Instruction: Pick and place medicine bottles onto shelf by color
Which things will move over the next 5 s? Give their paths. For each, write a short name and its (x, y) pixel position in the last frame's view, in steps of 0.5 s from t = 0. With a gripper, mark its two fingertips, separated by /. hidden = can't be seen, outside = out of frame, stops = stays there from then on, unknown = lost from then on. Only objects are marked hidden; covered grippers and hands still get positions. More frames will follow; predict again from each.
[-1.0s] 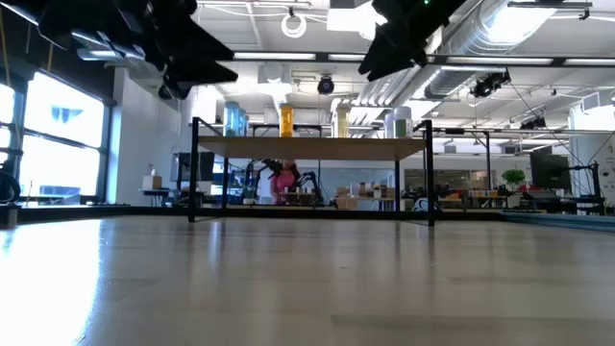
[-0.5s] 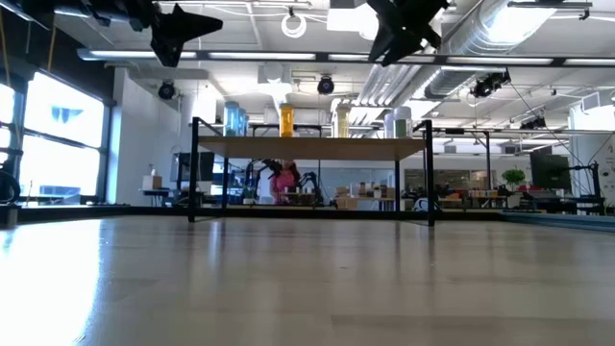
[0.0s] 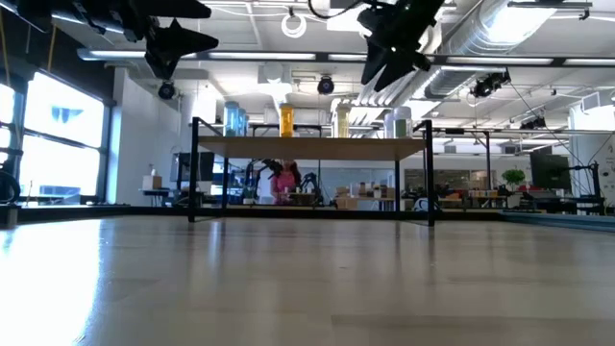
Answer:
robot's left gripper: (218, 41)/(211, 15) (218, 43)/(211, 16) (217, 43)/(211, 17) (216, 48)/(209, 22) (208, 42)/(197, 16) (184, 46)/(167, 20) (155, 47)/(130, 23) (146, 45)/(120, 22) (145, 39)/(119, 17) (148, 41)/(124, 22) (148, 41)/(124, 22)
robot's right gripper: (363, 85)/(375, 91) (367, 106)/(379, 111) (371, 110)/(384, 115) (376, 112)/(388, 116) (376, 84)/(384, 89) (409, 78)/(413, 87) (448, 79)/(442, 92) (471, 91)/(466, 102) (488, 90)/(483, 102) (481, 106)/(476, 116) (481, 106)/(476, 116)

